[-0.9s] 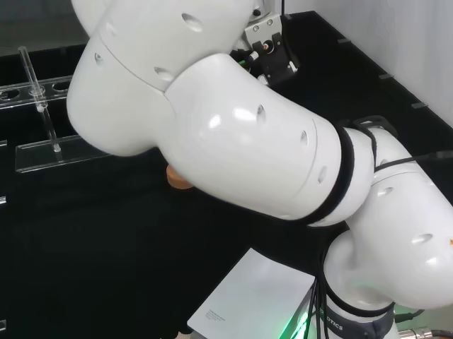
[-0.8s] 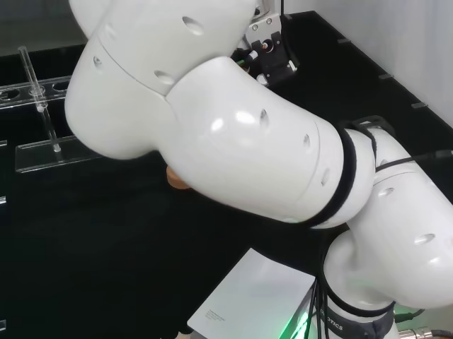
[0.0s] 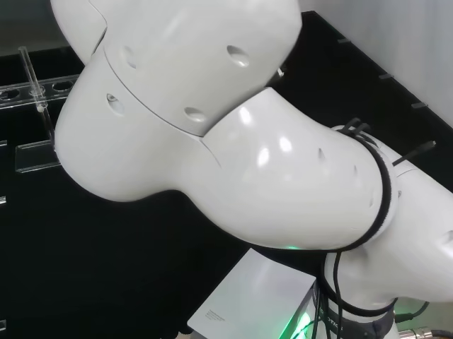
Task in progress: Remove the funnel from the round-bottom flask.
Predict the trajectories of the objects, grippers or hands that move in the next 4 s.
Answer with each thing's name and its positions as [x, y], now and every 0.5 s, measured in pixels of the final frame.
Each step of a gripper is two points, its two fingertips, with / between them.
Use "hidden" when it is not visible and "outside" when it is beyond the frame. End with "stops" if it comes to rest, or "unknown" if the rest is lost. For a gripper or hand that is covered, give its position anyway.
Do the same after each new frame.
robot gripper: [212, 117]/[251, 110] [194, 115]/[235, 109] [175, 115]/[216, 109] [162, 117]/[199, 111] [163, 119]/[192, 115] [164, 121]/[184, 118] [162, 112]/[181, 109] [160, 100]/[179, 97] [157, 88]/[177, 85]

